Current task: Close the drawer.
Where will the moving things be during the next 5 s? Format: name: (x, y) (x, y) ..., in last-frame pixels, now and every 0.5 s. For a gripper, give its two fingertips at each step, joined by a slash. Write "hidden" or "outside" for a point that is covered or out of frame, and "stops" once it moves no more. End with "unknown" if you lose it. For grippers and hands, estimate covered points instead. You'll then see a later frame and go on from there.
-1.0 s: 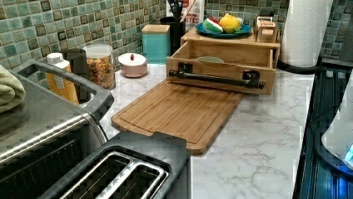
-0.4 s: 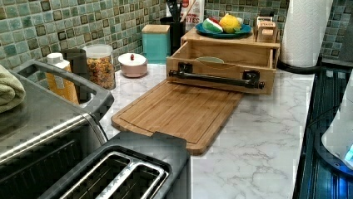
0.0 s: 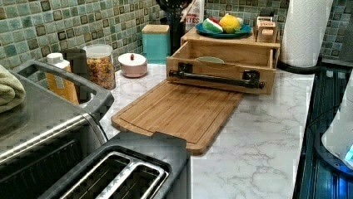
wooden drawer with black handle: (224, 66) (224, 66) (224, 66) (224, 66) (224, 66) (224, 66) (224, 66) (225, 64) (226, 61) (228, 57) (231, 51)
black robot gripper: (175, 32)/(177, 30) (174, 48)/(176, 47) (167, 60)/(169, 59) (174, 81)/(177, 80) (187, 100)/(190, 99) (206, 110)/(209, 109) (211, 102)/(215, 102) (214, 95)/(218, 94) (215, 90)/(218, 89) (216, 83)/(219, 82) (216, 72)/(220, 71)

